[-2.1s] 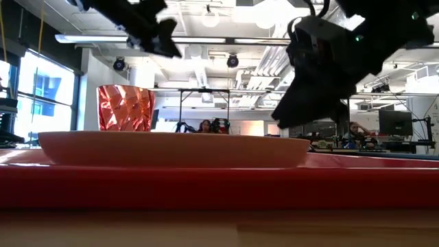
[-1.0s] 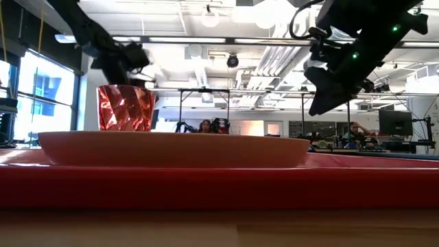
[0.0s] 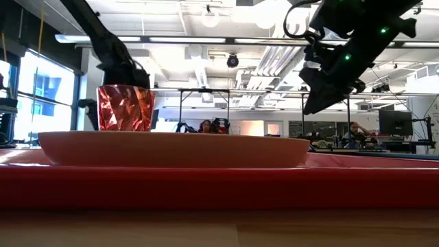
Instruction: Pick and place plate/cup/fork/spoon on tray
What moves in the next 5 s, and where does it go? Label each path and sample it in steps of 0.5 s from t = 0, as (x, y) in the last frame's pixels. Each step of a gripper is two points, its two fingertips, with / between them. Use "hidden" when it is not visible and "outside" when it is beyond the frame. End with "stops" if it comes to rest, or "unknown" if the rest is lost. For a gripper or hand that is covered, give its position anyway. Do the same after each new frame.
spoon with orange handle: hidden hidden hidden hidden hidden hidden hidden hidden hidden (193, 101) (232, 88)
robot's left gripper: (102, 136)/(110, 140) (107, 143)/(115, 148) (105, 147)/(112, 150) (103, 151)/(105, 152) (104, 155)/(104, 155) (123, 135)/(125, 135) (107, 151)/(111, 154) (118, 157)/(118, 157) (138, 140)/(138, 140) (194, 96)/(194, 96) (225, 87)/(224, 87)
robot's right gripper: (305, 113)/(311, 112) (296, 111)/(301, 111) (296, 113)/(302, 113) (296, 113)/(302, 113) (297, 113)/(302, 113) (296, 113)/(302, 113) (296, 114)/(301, 114) (294, 109)/(299, 109) (286, 103)/(292, 105) (274, 91)/(279, 95) (264, 80)/(269, 85)

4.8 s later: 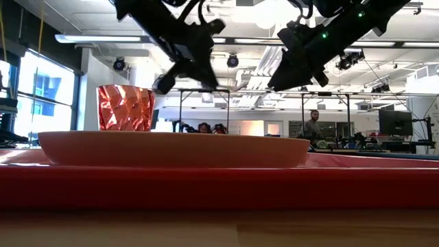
spoon with orange handle: (225, 88) (245, 90) (262, 72) (275, 67) (285, 91) (291, 99) (297, 91) (303, 82) (328, 113) (334, 135) (347, 152)
robot's left gripper: (217, 87)/(217, 87) (243, 80)/(243, 81) (257, 69)/(257, 69) (280, 55)/(280, 56) (283, 92)/(283, 92) (287, 80)/(286, 81) (292, 71)/(291, 71) (296, 64)/(296, 65) (281, 54)/(282, 65) (231, 10)/(233, 11) outside
robot's right gripper: (269, 85)/(274, 89) (260, 78)/(264, 84) (253, 62)/(257, 69) (261, 64)/(266, 70) (277, 56)/(281, 62) (280, 61)/(284, 66) (281, 69)/(281, 70) (285, 69)/(285, 69) (300, 76)/(300, 76) (292, 97)/(292, 97) (316, 140)/(316, 140)

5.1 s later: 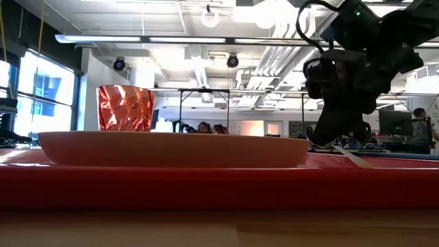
spoon with orange handle: (350, 156) (332, 165) (328, 168) stops
fork with orange handle: hidden hidden hidden hidden hidden hidden hidden (275, 95) (268, 82) (265, 81) (263, 78)
robot's left gripper: outside (193, 14)/(195, 13) (195, 53)/(198, 53) (194, 66)/(196, 66) (191, 71)/(192, 71) (188, 76)/(190, 76) (188, 76)/(193, 73) (239, 62)/(243, 58) (238, 70)/(241, 69) (235, 72)/(239, 68) (235, 76)/(239, 72)
robot's right gripper: (316, 142)/(316, 143) (300, 131)/(302, 140) (269, 114)/(276, 116) (249, 142)/(255, 140) (254, 159)/(257, 158) (256, 155)/(256, 155) (286, 122)/(286, 122) (290, 100)/(290, 100) (292, 95)/(292, 95) stops

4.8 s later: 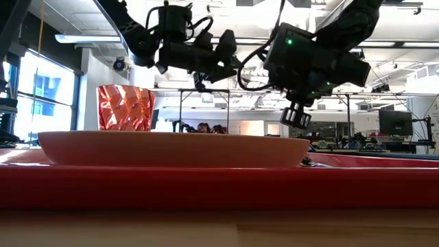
fork with orange handle: (264, 80) (261, 75) (257, 93) (283, 117) (308, 141) (322, 159) (321, 165) stops
robot's left gripper: (238, 71)/(244, 66) (237, 78)/(237, 78) (241, 68)/(241, 68) (267, 66)/(267, 66) (299, 99)/(299, 99) (285, 122)/(287, 120) (237, 59)/(241, 51) (148, 29)/(147, 26) (138, 53)/(138, 53) (131, 38)/(131, 38) (127, 39)/(127, 39)
robot's right gripper: (291, 94)/(291, 94) (288, 92)/(288, 92) (270, 103)/(277, 101) (306, 7)/(308, 20) (316, 49)/(318, 62) (313, 44)/(315, 56) (331, 1)/(331, 16) outside (346, 35)/(346, 35) (349, 46)/(349, 46) (346, 59)/(346, 59)

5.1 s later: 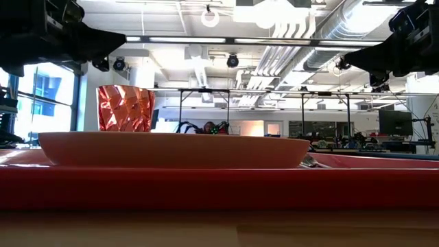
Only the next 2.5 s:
robot's left gripper: (127, 39)/(127, 39) (96, 22)/(96, 22) (101, 47)/(101, 47) stops

